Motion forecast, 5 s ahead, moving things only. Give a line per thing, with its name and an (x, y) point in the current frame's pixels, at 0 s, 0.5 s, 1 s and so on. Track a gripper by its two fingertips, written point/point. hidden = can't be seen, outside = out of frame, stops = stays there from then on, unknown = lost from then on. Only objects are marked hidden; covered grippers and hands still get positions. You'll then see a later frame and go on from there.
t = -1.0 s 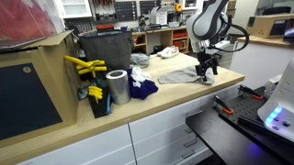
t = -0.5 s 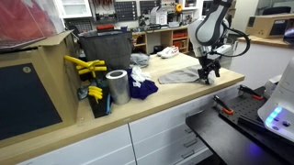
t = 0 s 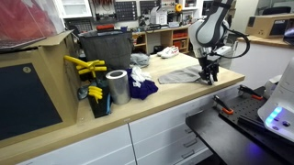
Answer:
grey towel: (190, 75) (190, 75) (190, 75) (190, 74) (190, 74) (190, 73) (189, 70) (185, 68) (182, 68) (185, 71) (185, 71)
gripper: (215, 81)/(210, 85) (212, 83)/(212, 83) (211, 82)/(211, 82) (208, 80)/(208, 80) (200, 72)/(200, 72) (193, 59)/(192, 59) (183, 52)/(183, 52) (176, 48)/(176, 48) (169, 44)/(168, 44) (171, 41)/(164, 43) (176, 42)/(166, 44)

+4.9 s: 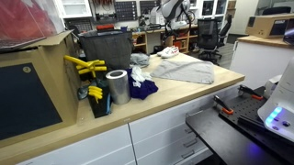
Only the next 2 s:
gripper: (175, 42)/(165, 44) (182, 40)/(171, 42) (187, 31)/(175, 33) (193, 22)/(181, 24) (196, 15)/(184, 17)

